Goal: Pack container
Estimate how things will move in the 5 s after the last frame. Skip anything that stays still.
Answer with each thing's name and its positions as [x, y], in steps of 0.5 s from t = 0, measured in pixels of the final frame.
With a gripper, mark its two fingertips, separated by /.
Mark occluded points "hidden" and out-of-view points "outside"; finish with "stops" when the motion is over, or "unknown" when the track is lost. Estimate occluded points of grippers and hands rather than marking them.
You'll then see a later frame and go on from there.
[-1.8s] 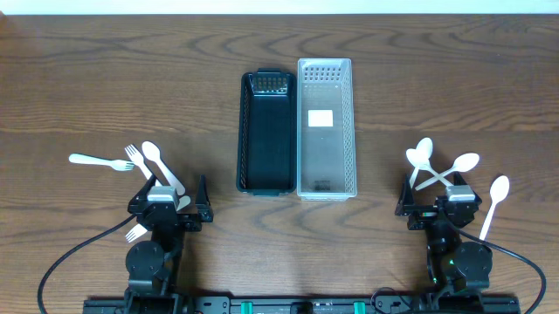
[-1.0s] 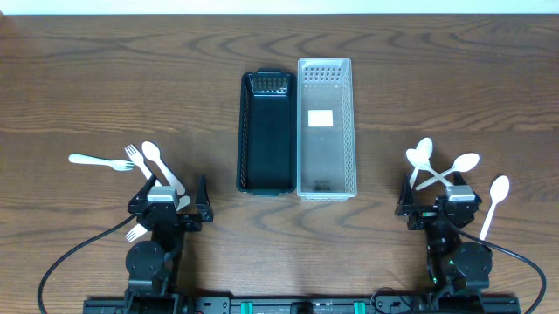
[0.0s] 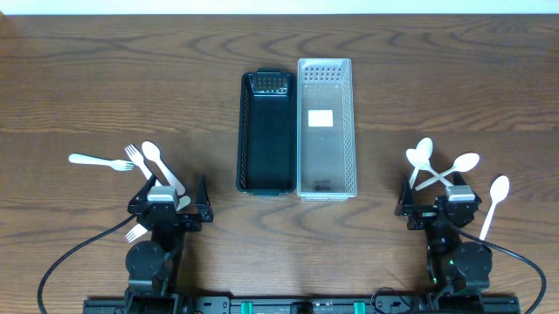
white plastic spoon: [417, 167] [417, 167] [417, 167] [417, 167] [417, 167] [418, 169] [418, 168] [416, 166] [415, 169] [413, 174] [410, 157]
robot's left gripper: [155, 177]/[202, 178] [162, 188]/[206, 188] [150, 169]/[199, 165] stops
robot's right gripper: [406, 176]/[453, 173] [396, 177]/[437, 176] [405, 158]/[451, 166] [413, 132]/[457, 146] [397, 161]/[434, 177] [394, 162]/[430, 178] [398, 164]/[428, 177] [407, 169]/[418, 174] [411, 171]/[412, 172] [409, 181]/[410, 182] [412, 158]/[413, 158]

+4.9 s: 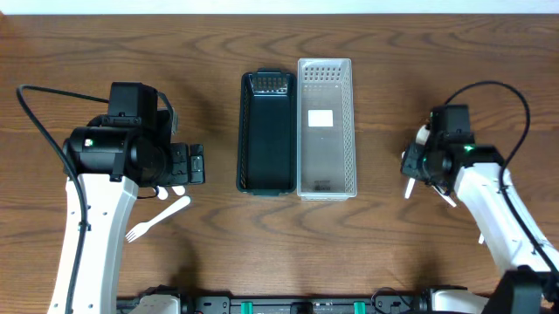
white plastic spoon: [418, 160] [381, 144] [345, 127] [330, 137] [327, 144] stops
white plastic spoon: hidden hidden [448, 160] [448, 160] [448, 160] [448, 160] [448, 160] [448, 160] [447, 160] [456, 137] [476, 95]
white plastic spoon: [427, 177] [427, 177] [427, 177] [427, 177] [427, 177] [427, 177] [427, 177] [427, 177] [427, 177] [421, 176] [413, 175]
robot's right gripper: [415, 166]/[416, 166] [385, 108]/[386, 109] [342, 124]/[343, 124] [321, 147]/[336, 146] [362, 91]/[389, 94] [449, 113]/[470, 135] [447, 150]/[463, 171] [445, 156]/[455, 168] [445, 158]/[447, 160] [445, 158]/[445, 158] [481, 89]/[481, 89]

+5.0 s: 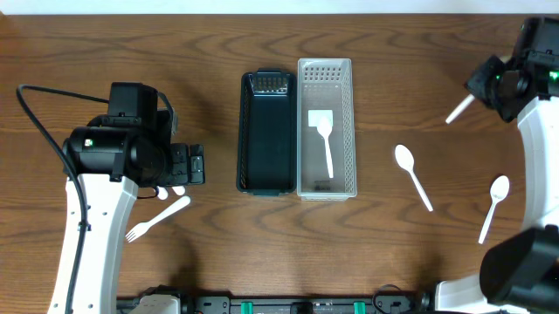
white plastic spoon: [327, 145] [327, 145] [323, 147] [319, 149] [315, 151] stops
white plastic spoon: [477, 92] [360, 89] [341, 104] [337, 122] [333, 141] stops
robot's right gripper: [480, 85]/[480, 85] [351, 85]/[352, 84] [330, 123]/[331, 122] [322, 129]/[344, 124] [426, 118]/[484, 118] [406, 192]/[455, 199] [409, 178]/[452, 175] [404, 170]/[442, 164] [398, 167]/[427, 161] [409, 164]/[417, 163] [408, 164]/[418, 163]

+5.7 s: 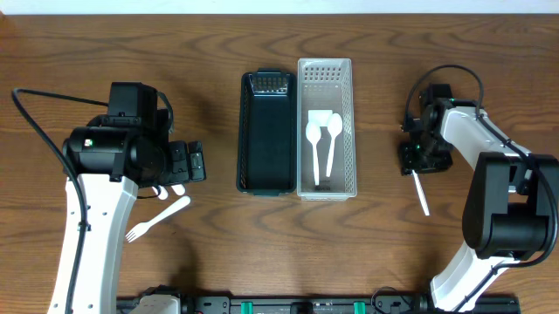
white plastic spoon: [418, 181] [416, 181] [414, 165] [370, 84] [337, 118] [324, 142] stops
robot's right gripper: [404, 173]/[423, 172] [414, 179]/[417, 178] [415, 172]/[415, 172] [373, 72]/[373, 72] [323, 116]/[323, 116] [317, 130]/[334, 133] [459, 78]/[495, 99] [523, 151]/[556, 183] [490, 180]/[522, 205] [475, 191]/[505, 212] [479, 187]/[505, 206]

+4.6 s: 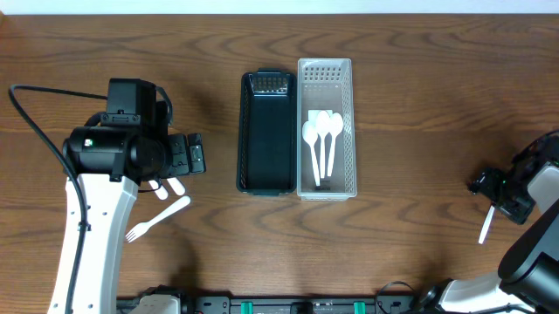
white plastic spoon: [493, 207] [493, 207] [490, 207] [471, 197] [411, 91] [321, 99] [324, 146] [328, 157] stops
robot's left gripper: [152, 163]/[199, 157] [152, 163]/[199, 157] [150, 163]/[198, 157] [149, 163]/[197, 157] [149, 163]/[197, 157] [149, 163]/[197, 157] [149, 163]/[197, 157] [120, 160]/[175, 154] [60, 152]/[107, 123] [70, 171]/[92, 134] [93, 182]/[109, 148]
robot's right gripper: [476, 189]/[505, 210] [479, 188]/[503, 206] [485, 197]/[493, 204] [479, 196]/[479, 197] [420, 73]/[420, 73] [324, 112]/[324, 112] [320, 142]/[331, 143] [326, 80]/[362, 78] [468, 70]/[515, 89] [481, 86]/[526, 108] [479, 90]/[525, 112]

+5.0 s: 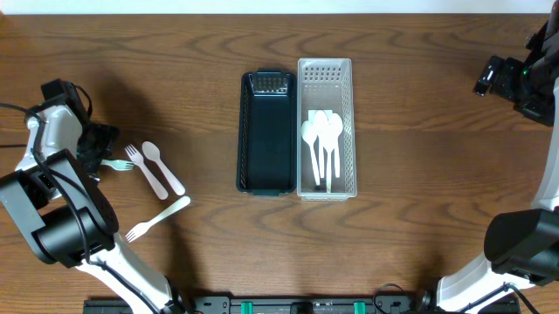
pale mint plastic fork: [101, 161] [101, 161] [101, 161] [101, 163] [108, 164] [159, 141] [210, 118] [240, 120] [255, 139] [267, 154] [267, 154]
robot's left gripper: [93, 182]/[109, 148] [100, 179]/[117, 145] [100, 186]/[114, 154] [100, 183]/[111, 158] [103, 172]/[106, 166] [111, 175]/[112, 172] [182, 101]/[184, 100] [267, 132]/[268, 132] [254, 145]/[277, 152] [179, 95]/[216, 99] [104, 142]/[135, 128]
robot's right gripper: [479, 90]/[525, 112] [479, 93]/[524, 115] [478, 96]/[524, 119] stops

